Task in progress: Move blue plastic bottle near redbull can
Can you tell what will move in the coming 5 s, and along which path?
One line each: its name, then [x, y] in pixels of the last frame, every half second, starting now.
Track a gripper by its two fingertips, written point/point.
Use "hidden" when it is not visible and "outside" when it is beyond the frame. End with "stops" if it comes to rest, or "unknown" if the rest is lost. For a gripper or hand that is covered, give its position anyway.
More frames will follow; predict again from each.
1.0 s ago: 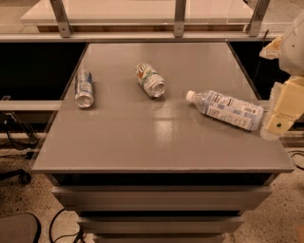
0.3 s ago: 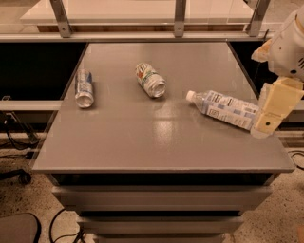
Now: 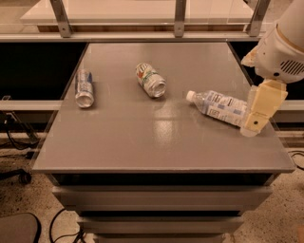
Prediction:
clear plastic bottle with blue label: [227, 110] [227, 110] [227, 110] [227, 110] [227, 112] [224, 107] [215, 97] [206, 89] [204, 89] [183, 90] [158, 94]
robot gripper: [248, 133]/[244, 63] [239, 135]/[234, 72] [234, 136]/[229, 81] [230, 136]/[226, 89] [225, 131]/[225, 99] [222, 122]/[221, 95] [214, 112]/[213, 85] [206, 104]/[204, 76] [204, 104]/[202, 77] [186, 105]/[181, 77] [165, 110]/[155, 81]

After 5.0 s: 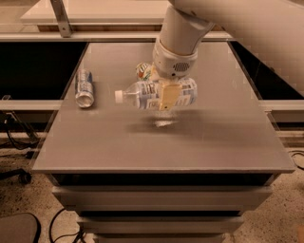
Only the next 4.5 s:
clear plastic bottle with blue label: [158, 94] [136, 98] [119, 102] [110, 103] [100, 105] [93, 106] [91, 106] [96, 106] [101, 105] [101, 105]
robot gripper: [165, 110]/[155, 81] [143, 114]/[133, 85] [125, 117]/[117, 89] [116, 118]/[109, 90] [107, 120]/[101, 92] [100, 121]/[96, 93] [97, 121]/[95, 94] [104, 122]/[100, 84] [110, 123]/[104, 74] [111, 122]/[105, 73]

